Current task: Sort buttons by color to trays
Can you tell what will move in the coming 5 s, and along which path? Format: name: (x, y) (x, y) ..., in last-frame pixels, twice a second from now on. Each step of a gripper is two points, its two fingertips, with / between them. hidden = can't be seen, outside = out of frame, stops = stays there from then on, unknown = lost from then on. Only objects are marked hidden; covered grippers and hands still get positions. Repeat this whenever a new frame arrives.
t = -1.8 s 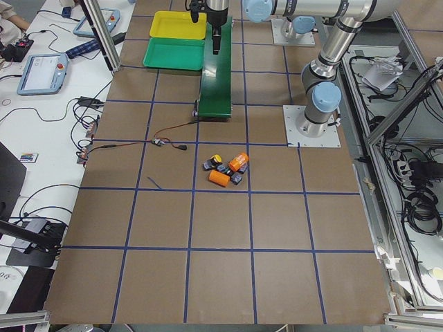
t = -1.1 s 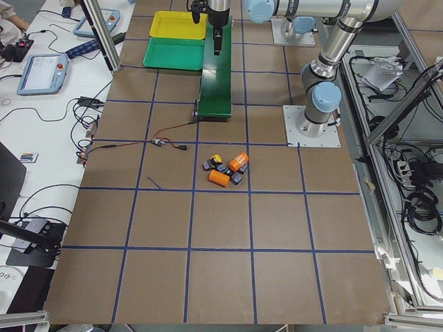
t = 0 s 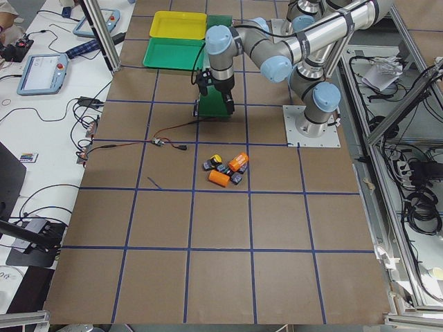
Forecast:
orange cylinder with white print: (238, 161) (238, 161) (238, 161) (238, 161) (236, 155) (229, 137) (222, 119) (219, 104) (217, 89) (216, 83) (216, 80)
robot's left gripper: (235, 125)/(228, 109) (243, 149)/(233, 134) (245, 159)/(234, 144) (245, 164)/(236, 151) (244, 163)/(238, 156) (240, 151)/(234, 143) (229, 118)/(222, 112) (221, 88)/(213, 85) (224, 84)/(215, 81) (223, 89)/(210, 84) (220, 115)/(207, 104)

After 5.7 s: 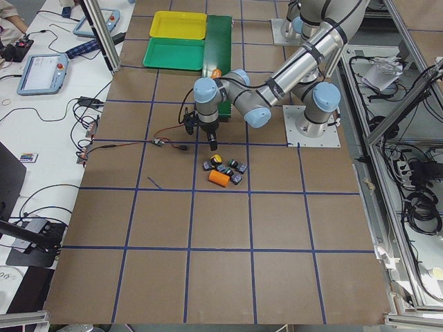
yellow push button: (212, 163) (210, 160) (208, 157) (206, 154) (204, 133) (202, 111) (207, 94) (212, 77) (216, 82) stops
robot's left gripper: (214, 149)/(211, 133) (217, 163)/(215, 148) (219, 164)/(217, 157) (214, 157)/(213, 150) (205, 132)/(207, 126) (204, 111)/(209, 106) (205, 92)/(212, 89) (209, 80)/(217, 79) (211, 78)/(222, 76) (204, 82)/(220, 78) (200, 117)/(214, 106)

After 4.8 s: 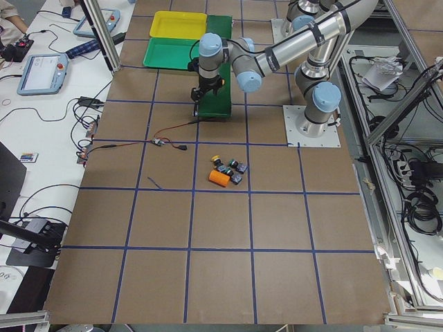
plain orange cylinder: (219, 178) (219, 178) (219, 178) (219, 179) (219, 180) (214, 154) (208, 120) (208, 94) (217, 79) hidden hidden
robot's left gripper: (199, 102)/(215, 94) (209, 145)/(219, 130) (212, 173)/(220, 156) (211, 186)/(219, 171) (216, 187)/(221, 176) (211, 177)/(216, 169) (198, 131)/(205, 124) (204, 91)/(213, 88) (214, 74)/(223, 73) (211, 77)/(227, 73) (206, 85)/(223, 79)

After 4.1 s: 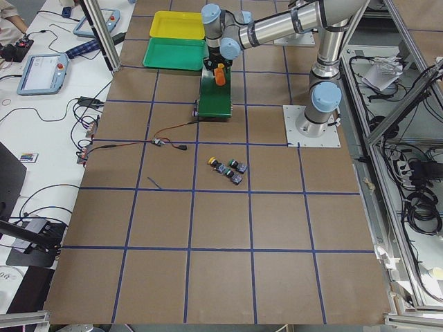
yellow push button: (217, 165) (217, 165) (217, 165) (217, 165) (217, 165) (215, 161) (209, 139) (202, 117) (208, 95) (219, 75) (221, 73)
robot's left gripper: (216, 75)/(225, 73) (209, 77)/(226, 73) (206, 92)/(222, 85) (215, 141)/(225, 126) (213, 165)/(221, 149) (212, 171)/(220, 156) (215, 167)/(219, 160) (201, 133)/(207, 128) (200, 83)/(207, 81) (217, 76)/(224, 74) (209, 78)/(226, 74)
robot's right gripper: outside outside outside (219, 2)/outside (217, 6)/(230, 1) (217, 12)/(230, 6) (216, 17)/(229, 12) (212, 29)/(226, 24) (214, 36)/(227, 32) (213, 40)/(226, 35) (213, 43)/(226, 38)

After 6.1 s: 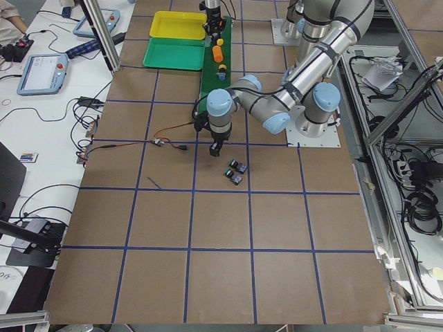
orange cylinder with white print: hidden (219, 20) (219, 19) (219, 17) (219, 15) (219, 14) (221, 12) (224, 11) (226, 11) stops
yellow push button: (217, 39) (204, 24) (196, 19) (189, 15) (184, 14) (187, 19) stops
plain orange cylinder: (217, 53) (218, 51) (218, 50) (218, 48) (218, 46) (218, 44) (218, 42) (219, 40) (219, 39) stops
yellow push button: (222, 71) (222, 69) (222, 68) (222, 66) (222, 64) (222, 62) (222, 60) (223, 58) (223, 56) stops
robot's left gripper: (217, 154)/(226, 139) (221, 176)/(229, 159) (229, 182)/(236, 166) (231, 180)/(235, 172) (231, 180)/(234, 173) (230, 177)/(232, 174) (230, 178)/(236, 164) (231, 175)/(238, 158) (233, 176)/(236, 158) stops
robot's right gripper: (215, 42)/(221, 40) (201, 26)/(207, 25) (188, 16)/(194, 15) (182, 15)/(188, 14) (184, 18)/(189, 16) (184, 19)/(190, 16) (183, 13)/(194, 8) outside outside outside outside

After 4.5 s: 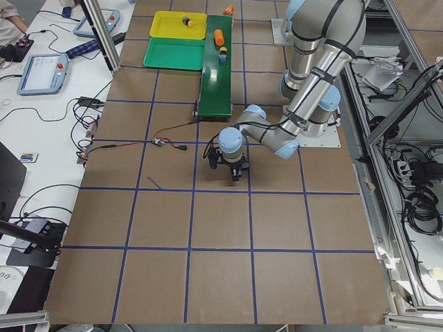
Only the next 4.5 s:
plain orange cylinder: (219, 37) (219, 36) (219, 34) (219, 31) (219, 30) hidden hidden (219, 26) hidden hidden
yellow push button: (223, 54) (223, 52) (223, 51) hidden hidden hidden hidden (223, 40) stops
green push button: (235, 172) (235, 170) (231, 157) (219, 119) (213, 89) (216, 79) hidden hidden hidden (215, 71)
robot's left gripper: (236, 176)/(234, 158) (236, 175)/(234, 159) (227, 156)/(226, 141) (216, 119)/(215, 105) (212, 93)/(214, 81) (215, 83)/(217, 72) (215, 89)/(217, 76) (216, 122)/(210, 107) (233, 153)/(223, 138) (237, 163)/(231, 147)
robot's right gripper: outside outside outside (216, 1)/outside (215, 15)/(230, 11) (216, 26)/(231, 22) (216, 30)/(231, 27) (216, 35)/(230, 32) (215, 40)/(230, 36) (218, 43)/(233, 38)

